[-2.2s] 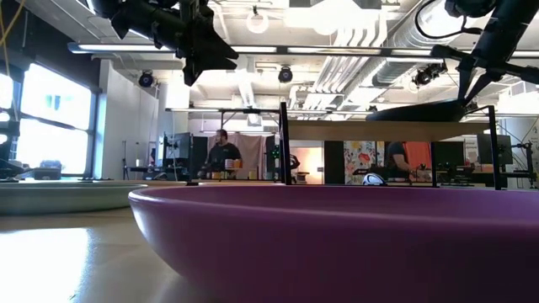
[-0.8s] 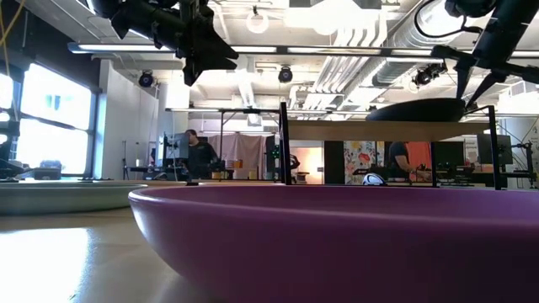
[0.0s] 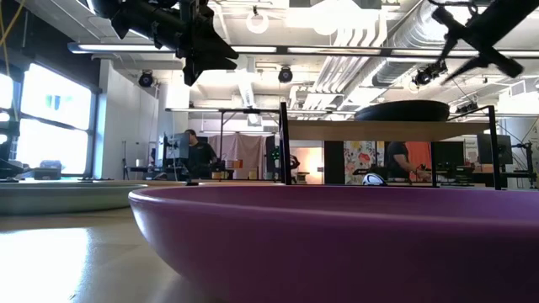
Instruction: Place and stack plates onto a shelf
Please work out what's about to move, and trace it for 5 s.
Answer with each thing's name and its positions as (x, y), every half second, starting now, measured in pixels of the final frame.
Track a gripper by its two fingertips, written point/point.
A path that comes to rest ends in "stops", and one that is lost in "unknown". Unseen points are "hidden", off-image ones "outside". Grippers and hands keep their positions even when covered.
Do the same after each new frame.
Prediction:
purple plate: (362, 240) (362, 240) (362, 240) (362, 240) (362, 240) (362, 240) (362, 240) (362, 240) (362, 240) (365, 240) (382, 241)
robot's left gripper: (237, 67)/(239, 59) (237, 67)/(239, 59) (238, 69)/(239, 61) (239, 67)/(240, 59) (238, 62)/(240, 53) (236, 57)/(238, 47) stops
robot's right gripper: (427, 76)/(436, 84) (387, 20)/(391, 34) (365, 41)/(373, 56) (320, 10)/(326, 32) outside (343, 56)/(349, 73) (372, 121)/(371, 131) (400, 179)/(395, 182) (407, 205)/(402, 205) (407, 215)/(402, 214) (408, 213)/(408, 213)

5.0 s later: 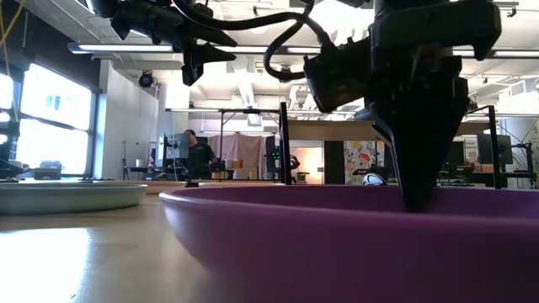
purple plate: (382, 241) (404, 224) (393, 171) (358, 100) (348, 60) (375, 62) (384, 63) (396, 62) (400, 62) (405, 72) (402, 93)
robot's left gripper: (236, 58)/(238, 48) (236, 58)/(238, 48) (236, 58)/(238, 48) (236, 58)/(237, 49) (234, 62)/(235, 52) (233, 64)/(234, 54) (233, 64)/(234, 55) (233, 65)/(234, 55) (233, 69)/(235, 60) stops
robot's right gripper: (408, 213)/(408, 213) (413, 183)/(413, 183) (383, 138)/(383, 138) (370, 80)/(370, 80) (383, 56)/(383, 56) (414, 58)/(414, 58) (424, 62)/(424, 62) (439, 50)/(439, 50) (444, 58)/(444, 58) (449, 72)/(449, 72) (444, 87)/(444, 87)

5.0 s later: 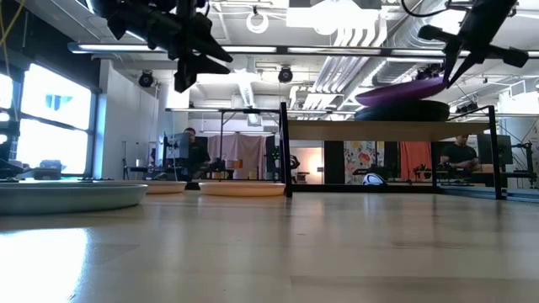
dark green plate: (403, 112) (403, 112) (403, 112) (403, 112) (403, 112) (403, 112) (403, 112) (407, 112) (412, 113) stops
purple plate: (402, 93) (403, 98) (403, 104) (403, 104) (403, 104) (403, 104) (403, 104) (407, 105) (411, 106) stops
robot's left gripper: (230, 72)/(232, 63) (228, 75)/(230, 66) (228, 75)/(230, 66) (228, 75)/(230, 66) (228, 75)/(230, 66) (228, 76)/(230, 67) (228, 76)/(230, 67) (228, 76)/(230, 68) (228, 77)/(230, 68) (223, 83)/(225, 74) (219, 87)/(221, 78)
robot's right gripper: (444, 87)/(444, 87) (443, 92)/(444, 92) (440, 89)/(449, 92) (405, 67)/(413, 73) (360, 63)/(366, 69) (346, 77)/(353, 81) (348, 103)/(355, 105) (358, 112)/(366, 113) (365, 113)/(373, 113) (369, 91)/(375, 93) (425, 84)/(430, 88)

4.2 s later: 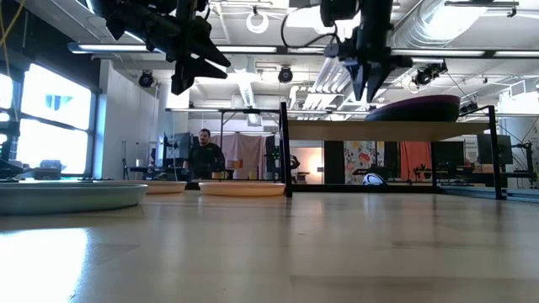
robot's left gripper: (228, 77)/(230, 68) (218, 88)/(221, 79) (220, 88)/(222, 80) (224, 100)/(228, 93) (224, 106)/(229, 97) stops
robot's right gripper: (359, 102)/(367, 103) (388, 91)/(395, 93) (463, 83)/(466, 89) outside outside outside outside outside outside outside outside

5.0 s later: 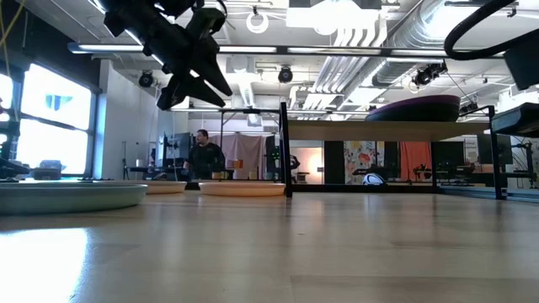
dark green plate: hidden hidden hidden (459, 152) (415, 110) (371, 69) (363, 56) (367, 65) (372, 75) (383, 79) (394, 80)
robot's left gripper: (226, 104)/(231, 96) (245, 83)/(249, 74) (249, 77)/(254, 67) (250, 75)/(254, 64) (250, 73)/(253, 63) (250, 73)/(253, 63) (250, 74)/(253, 64) (247, 82)/(251, 73) (247, 83)/(250, 75) (245, 86)/(248, 80) (244, 87)/(247, 81)
robot's right gripper: outside outside (468, 134)/(468, 134) (406, 101)/(406, 101) (367, 62)/(367, 62) (359, 41)/(359, 41) (395, 46)/(395, 46) (404, 65)/(404, 65) (405, 66)/(405, 66) (420, 65)/(420, 65) (432, 56)/(432, 56)

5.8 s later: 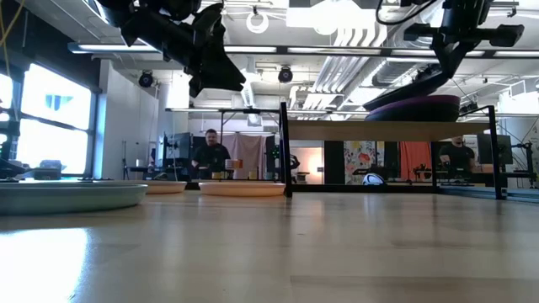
dark green plate: (406, 92) (410, 93) (412, 100) stops
orange plate: (243, 189) (243, 189) (243, 189) (243, 189) (243, 189) (243, 189) (243, 189) (241, 189) (228, 184) (227, 114) (220, 21)
robot's left gripper: (244, 88)/(246, 83) (245, 87)/(247, 81) (244, 87)/(247, 81) (229, 107)/(232, 102) (225, 118)/(226, 115) (229, 164)/(228, 164) (228, 183)/(227, 185) (224, 193)/(224, 195) (227, 189)/(227, 189) (235, 116)/(235, 116) outside
robot's right gripper: (448, 77)/(448, 77) (448, 78)/(450, 78) (442, 78)/(454, 80) (388, 64)/(398, 69) (370, 47)/(376, 55) (370, 49)/(376, 56) (370, 49)/(376, 56) (370, 49)/(376, 56) (370, 49)/(376, 56) (367, 56)/(373, 62) (348, 43)/(353, 48)

